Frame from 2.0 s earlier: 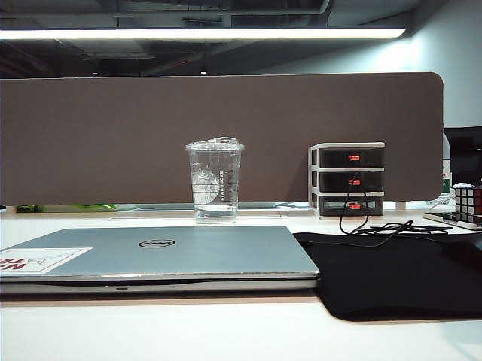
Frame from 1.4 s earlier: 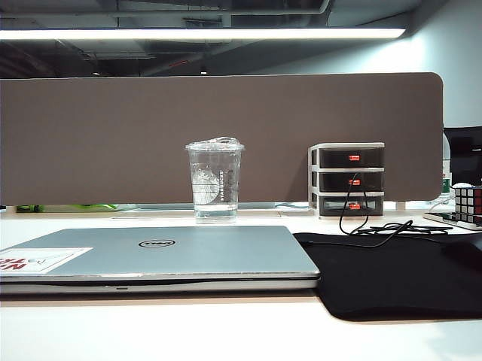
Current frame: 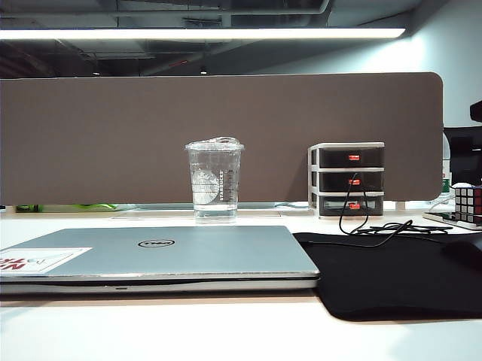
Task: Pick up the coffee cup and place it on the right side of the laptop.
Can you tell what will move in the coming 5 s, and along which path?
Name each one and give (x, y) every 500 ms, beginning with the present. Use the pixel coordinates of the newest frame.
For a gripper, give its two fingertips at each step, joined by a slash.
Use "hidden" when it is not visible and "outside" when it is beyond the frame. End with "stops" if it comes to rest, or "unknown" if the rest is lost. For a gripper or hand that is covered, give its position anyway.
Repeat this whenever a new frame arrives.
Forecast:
robot's left gripper: outside outside outside outside (31, 75)/(42, 67) (66, 125)/(96, 110) (92, 136)/(129, 130) (130, 146)/(155, 144) (164, 167)/(183, 165) (177, 171)/(194, 170) (190, 170)/(201, 167)

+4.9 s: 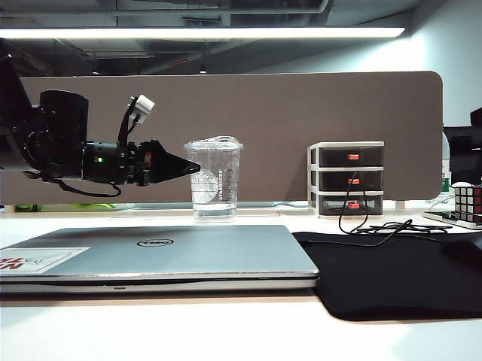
clear plastic lidded coffee cup: (215, 180) (215, 180) (218, 180) (220, 180) (221, 179) (224, 171) (254, 139) (309, 129) (348, 145) (374, 189) (371, 189)
robot's left gripper: (188, 171)/(200, 168) (205, 176)/(214, 173) (225, 176)/(234, 175) (230, 176)/(241, 175) (231, 176)/(241, 170) (235, 154)/(239, 150) (260, 125)/(260, 119) (337, 99)/(335, 91) (374, 123)/(376, 115) (400, 157)/(407, 161) (397, 159)/(409, 168)

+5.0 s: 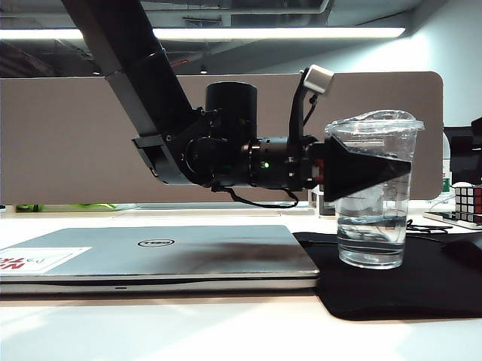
clear plastic lidded coffee cup: (372, 189) (363, 188) (344, 188) (354, 188) (349, 188) stops
robot's left gripper: (398, 159)/(408, 167) (383, 160)/(389, 166) (356, 161)/(348, 162) (373, 161)/(370, 162) (364, 164)/(360, 164) (334, 175)/(318, 169) (250, 178)/(233, 164) (198, 108)/(197, 107) (141, 44)/(142, 43) (34, 7)/(35, 6) outside
robot's right gripper: (472, 134)/(472, 134) (472, 134)/(472, 134) (472, 134)/(472, 134) (470, 133)/(470, 133) (470, 133)/(470, 133) (470, 133)/(470, 133) (470, 133)/(470, 133) (470, 133)/(470, 133) (475, 134)/(475, 134) outside outside

